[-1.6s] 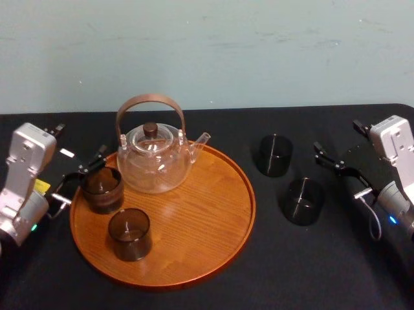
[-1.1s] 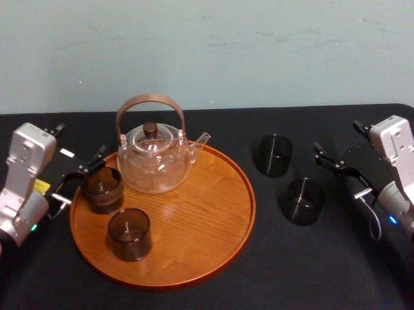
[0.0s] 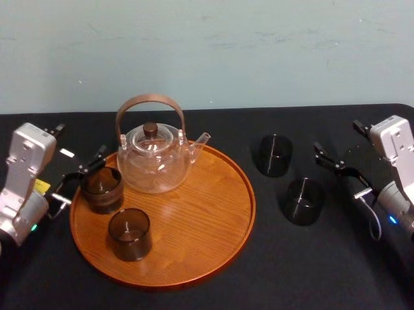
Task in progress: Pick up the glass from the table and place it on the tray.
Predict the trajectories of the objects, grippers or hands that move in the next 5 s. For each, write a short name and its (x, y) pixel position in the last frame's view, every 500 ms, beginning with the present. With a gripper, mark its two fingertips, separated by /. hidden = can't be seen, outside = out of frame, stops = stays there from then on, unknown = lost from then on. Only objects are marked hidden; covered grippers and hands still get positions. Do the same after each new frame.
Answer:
smoky glass cup: (303, 201) (303, 201) (303, 201) (303, 201) (303, 201) (303, 201) (303, 201) (301, 198) (298, 194) stops
robot's right gripper: (318, 142)/(355, 123) (317, 145)/(354, 127) (298, 165)/(333, 144) (294, 188)/(329, 168) (295, 201)/(329, 182) (295, 211)/(328, 193) (295, 214)/(328, 196) (290, 201)/(321, 185) (279, 197)/(309, 181) stops

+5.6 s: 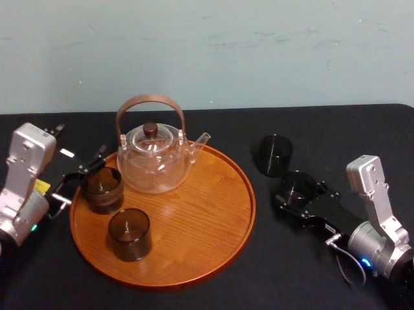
smoky glass cup: (298, 193) (299, 191) (288, 185) (260, 192) (233, 203) (209, 210) (190, 217) (182, 226) (180, 231) stops
robot's right gripper: (279, 196)/(306, 181) (280, 193)/(307, 178) (270, 189)/(297, 170) (242, 197)/(267, 176) (215, 210)/(239, 185) (191, 218)/(215, 190) (172, 225)/(195, 197) (164, 235)/(186, 207) (161, 241)/(183, 213) stops

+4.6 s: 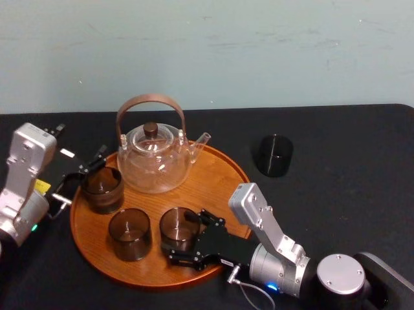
robot's right gripper: (162, 242)/(184, 215) (162, 244)/(186, 214) (163, 242)/(187, 210) (168, 230)/(193, 194) (190, 227)/(217, 193) (247, 206)/(278, 178) (293, 183)/(325, 165) (294, 163)/(324, 148) (290, 149)/(319, 134) (273, 147)/(301, 132) (265, 147)/(292, 132)

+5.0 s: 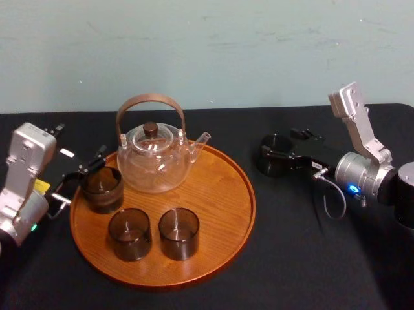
robot's right gripper: (265, 147)/(292, 132) (261, 149)/(288, 134) (259, 149)/(286, 135) (260, 141)/(286, 124) (266, 135)/(294, 118) (272, 137)/(299, 122) (268, 142)/(295, 128) (264, 146)/(290, 132) (263, 149)/(289, 135) (270, 143)/(297, 128) (275, 147)/(301, 133)

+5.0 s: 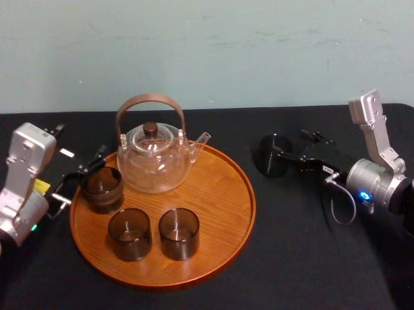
smoky glass cup: (275, 156) (275, 156) (275, 156) (275, 156) (275, 155) (275, 153) (270, 150) (252, 151) (229, 159) (218, 165) (213, 169)
robot's right gripper: (275, 147)/(301, 133) (270, 151)/(296, 137) (267, 151)/(292, 137) (261, 152)/(286, 138) (261, 151)/(285, 139) (262, 151)/(285, 139) (260, 143)/(284, 130) (238, 148)/(260, 132) (213, 159)/(234, 141) (203, 163)/(223, 145) (200, 166)/(220, 149)

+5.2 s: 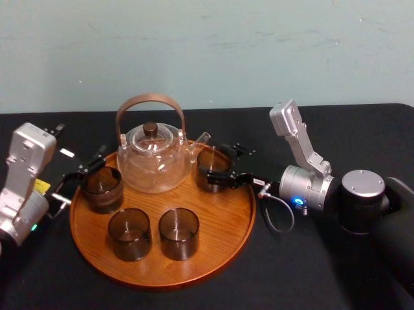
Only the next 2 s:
robot's right gripper: (201, 166)/(221, 148) (202, 164)/(225, 144) (212, 160)/(235, 137) (264, 157)/(293, 136) (292, 154)/(323, 137)

